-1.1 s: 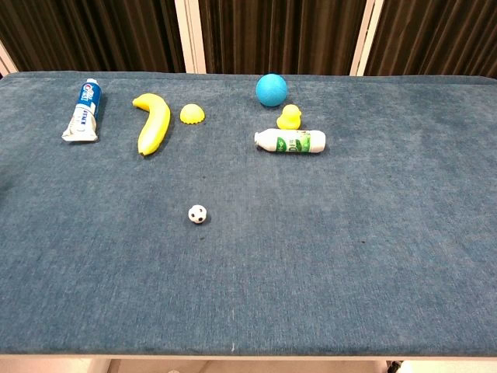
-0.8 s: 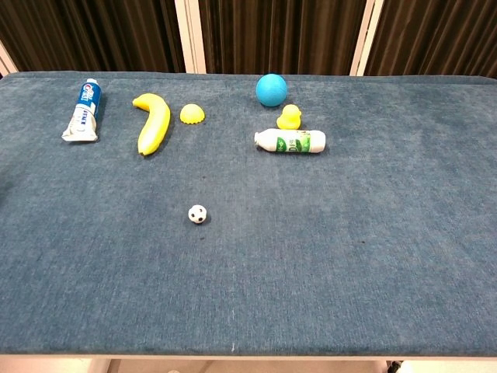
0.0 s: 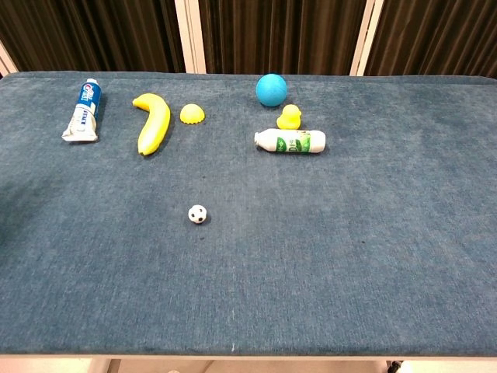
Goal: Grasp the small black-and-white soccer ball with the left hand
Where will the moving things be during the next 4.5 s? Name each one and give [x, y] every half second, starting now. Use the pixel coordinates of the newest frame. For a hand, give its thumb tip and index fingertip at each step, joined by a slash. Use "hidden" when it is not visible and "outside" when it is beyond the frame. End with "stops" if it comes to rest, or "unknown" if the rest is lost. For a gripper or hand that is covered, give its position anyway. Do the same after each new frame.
small black-and-white soccer ball: [197, 214] [197, 214] [197, 214] [197, 214] [197, 214] [197, 214] [197, 214] [197, 212] [193, 204] [186, 159]
left robot hand: outside [36, 203]/[70, 155] [93, 213]/[120, 170] [137, 223]/[158, 187] [173, 228]/[187, 195] [191, 228]/[201, 202] [201, 227]/[208, 207] [199, 221]/[205, 205] [195, 214]/[200, 198] [187, 173]/[196, 155]

